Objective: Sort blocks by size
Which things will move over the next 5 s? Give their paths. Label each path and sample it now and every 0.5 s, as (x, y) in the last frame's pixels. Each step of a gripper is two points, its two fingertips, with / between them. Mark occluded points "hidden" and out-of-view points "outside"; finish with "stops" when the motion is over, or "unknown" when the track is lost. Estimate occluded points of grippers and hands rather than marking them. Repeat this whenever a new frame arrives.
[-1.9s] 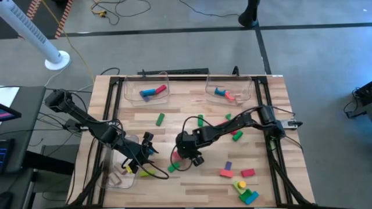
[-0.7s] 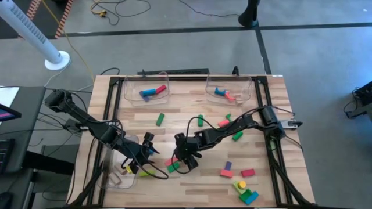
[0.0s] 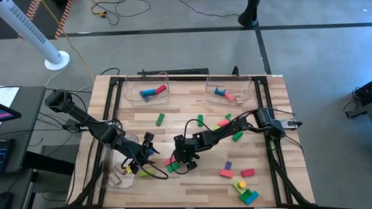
long coral red block: (171, 160) (172, 158) (177, 150) (179, 145) (179, 146) (179, 146) (179, 145) (179, 144) (174, 136) (164, 119) (154, 102)
robot's left gripper: (159, 154)/(156, 162) (160, 154)/(156, 162) (165, 149)/(162, 157) (169, 140)/(167, 147) (178, 141)/(177, 146) (178, 141)/(177, 143) (177, 141)/(177, 143) (177, 141)/(177, 142) (175, 133)/(175, 134) (160, 99)/(160, 101) (146, 91)/(146, 93)
robot's right gripper: (179, 161)/(177, 155) (181, 158)/(180, 152) (185, 152)/(183, 146) (186, 149)/(186, 142) (186, 150)/(186, 143) (186, 151)/(186, 143) (186, 151)/(186, 143) (188, 150)/(188, 141) (192, 149)/(193, 141) (201, 153)/(201, 145) (202, 156)/(203, 147)

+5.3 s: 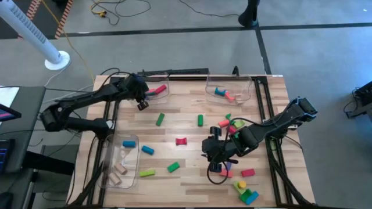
long coral red block: (148, 92) (153, 95) (156, 97) stops
blue rectangular block: (149, 93) (153, 90) (156, 88) stops
robot's left gripper: (145, 92)/(146, 94) (144, 90)/(147, 95) (152, 102)/(153, 108) (157, 132)/(155, 138) (155, 140)/(153, 146) (151, 145)/(149, 151) (150, 147)/(147, 153) (151, 150)/(148, 156) (151, 147)/(149, 152) (159, 146)/(157, 150) (169, 141)/(167, 146)

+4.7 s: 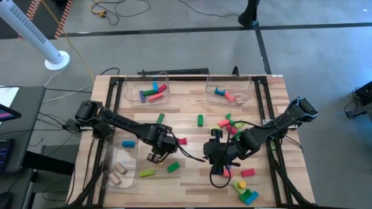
blue cylinder block: hidden hidden hidden hidden (151, 131) (141, 134) (134, 139) (128, 144) (124, 149) (122, 152) (123, 153)
robot's left gripper: (163, 144)/(161, 148) (172, 138)/(169, 143) (170, 133)/(168, 139) (166, 128)/(164, 134) (156, 128)/(155, 135) (145, 130)/(143, 137) (139, 136)/(137, 142) (134, 143)/(132, 149) (129, 149)/(127, 154) (127, 151)/(126, 157) (126, 151)/(125, 157)
robot's right gripper: (204, 158)/(204, 149) (207, 156)/(207, 147) (209, 151)/(210, 144) stops

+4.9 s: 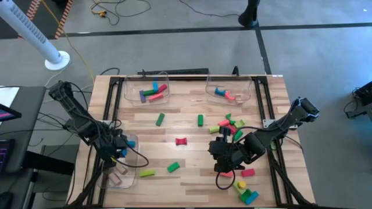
blue cylinder block: (121, 153) (130, 154) (130, 150) stops
robot's left gripper: (126, 151)/(125, 157) (126, 151)/(125, 157) (127, 151)/(125, 157) (134, 151)/(132, 157) (143, 155)/(140, 162) (151, 155)/(148, 162) (160, 155)/(157, 161) (165, 156)/(163, 163) (171, 147)/(170, 153) (171, 142)/(170, 148) (170, 142)/(169, 148)
robot's right gripper: (209, 151)/(210, 144) (209, 151)/(209, 144) (209, 151)/(209, 144) (209, 151)/(209, 144) (209, 150)/(210, 143) (216, 143)/(217, 137) (223, 143)/(224, 134) (213, 154)/(213, 145) (208, 138)/(209, 129) (195, 147)/(194, 137) (202, 155)/(201, 146)

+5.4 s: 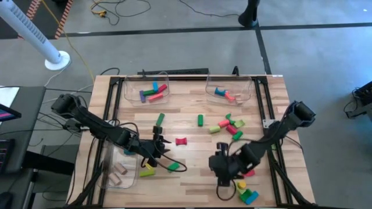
short coral red block: hidden hidden (226, 173) (226, 173) (225, 172) (222, 175) (210, 168) (201, 157) (192, 150) (187, 147) (188, 145)
robot's left gripper: (171, 143)/(170, 149) (175, 148)/(174, 154) (179, 149)/(177, 155) (179, 148)/(178, 154) (179, 149)/(177, 155) (179, 149)/(177, 155) (184, 151)/(182, 158) (186, 147)/(183, 157) (187, 143)/(184, 154) (186, 144)/(184, 155) (187, 140)/(185, 151)
robot's right gripper: (212, 170)/(212, 160) (222, 180)/(223, 171) (230, 177)/(232, 169) (230, 177)/(233, 168) (229, 176)/(231, 170) (226, 179)/(227, 173) (214, 170)/(216, 164) (205, 159)/(206, 153) (195, 153)/(195, 147) (190, 150)/(191, 143) (193, 148)/(193, 141)

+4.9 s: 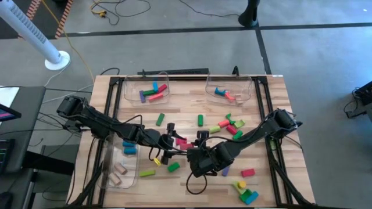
short coral red block: (187, 147) (193, 136) (196, 122) hidden hidden (227, 86) (228, 87) (229, 89) (229, 90) stops
robot's left gripper: (187, 140)/(185, 151) (185, 134)/(184, 145) (174, 125)/(174, 137) (169, 132)/(169, 142) (169, 139)/(167, 150) (168, 141)/(166, 152) (167, 148)/(164, 159) (162, 164)/(156, 174) stops
robot's right gripper: (191, 149)/(192, 142) (198, 138)/(198, 131) (201, 120)/(203, 114) (213, 96)/(217, 90) (223, 87)/(227, 81) (227, 89)/(231, 85) (230, 93)/(234, 89) stops

